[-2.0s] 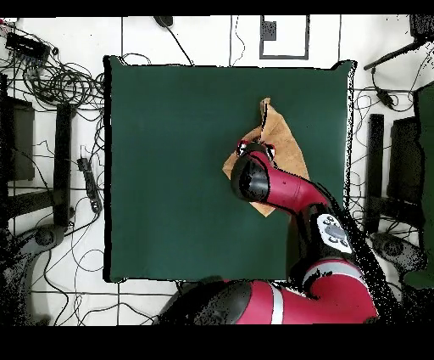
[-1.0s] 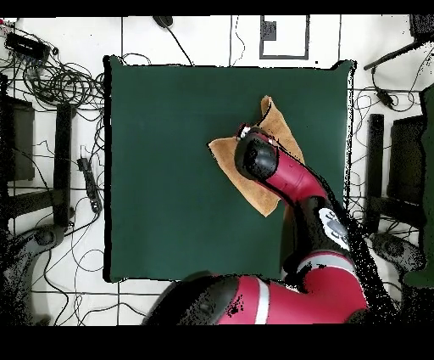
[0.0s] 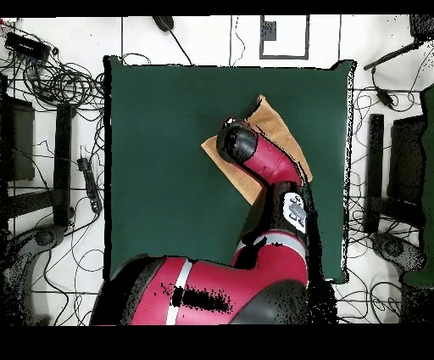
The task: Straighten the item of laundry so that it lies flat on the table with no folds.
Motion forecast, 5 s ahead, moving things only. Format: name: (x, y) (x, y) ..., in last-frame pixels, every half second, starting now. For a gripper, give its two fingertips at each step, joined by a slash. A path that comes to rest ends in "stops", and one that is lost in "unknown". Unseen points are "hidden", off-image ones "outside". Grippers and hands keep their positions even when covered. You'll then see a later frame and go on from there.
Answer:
tan towel: (259, 155) (258, 154) (242, 136) (228, 125) (224, 125) (222, 136) (224, 142) (227, 144) (231, 139) (220, 137) (217, 136)
gripper: (245, 129)/(245, 129) (242, 123)/(242, 123) (218, 105)/(218, 105) (198, 98)/(198, 98) (192, 114)/(192, 114) (195, 136)/(195, 136) (209, 149)/(209, 149) (219, 152)/(219, 152) (230, 132)/(230, 132) (198, 124)/(198, 124) (184, 127)/(184, 127)

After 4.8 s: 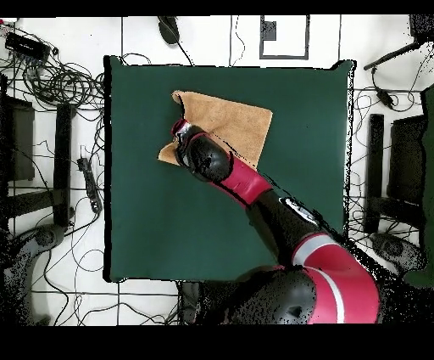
gripper: (186, 126)/(186, 126) (187, 130)/(187, 130) (187, 138)/(187, 138) (196, 145)/(196, 145) (198, 141)/(208, 148) (204, 137)/(214, 145) (230, 120)/(239, 130) (247, 116)/(255, 127) (223, 142)/(234, 150) (223, 165)/(234, 171) (248, 170)/(259, 177)

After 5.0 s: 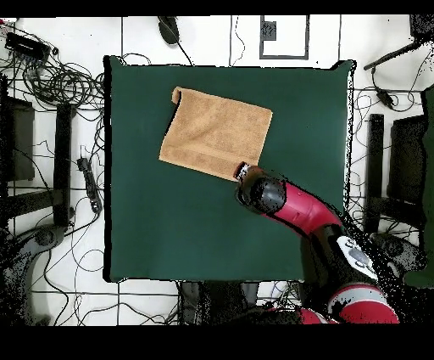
gripper: (248, 170)/(259, 177) (261, 165)/(271, 173) (263, 161)/(273, 168) (263, 160)/(273, 167) (261, 158)/(270, 166) (255, 148)/(264, 156) (241, 143)/(251, 150) (241, 140)/(251, 147) (241, 140)/(251, 147) (241, 141)/(251, 148) (240, 148)/(250, 156)

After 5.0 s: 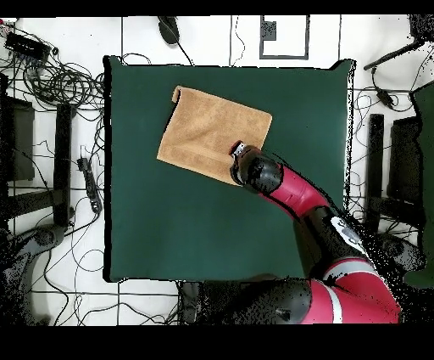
tan towel: (213, 136) (212, 142) (213, 147) (212, 149) (212, 149) (212, 149) (210, 148) (204, 145) (197, 142) (189, 143) (189, 143)
gripper: (240, 149)/(249, 157) (235, 163)/(244, 171) (234, 171)/(243, 179) (232, 174)/(240, 182) (232, 172)/(240, 181) (231, 170)/(238, 179) (226, 168)/(233, 177) (207, 163)/(215, 172) (189, 164)/(197, 172) (168, 178)/(176, 187) (149, 208)/(157, 218)

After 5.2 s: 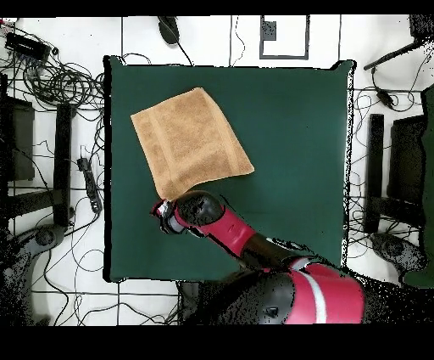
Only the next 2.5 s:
gripper: (154, 215)/(162, 224) (172, 211)/(180, 221) (201, 201)/(207, 212) (230, 200)/(236, 211) (237, 191)/(242, 202) (230, 174)/(236, 185)

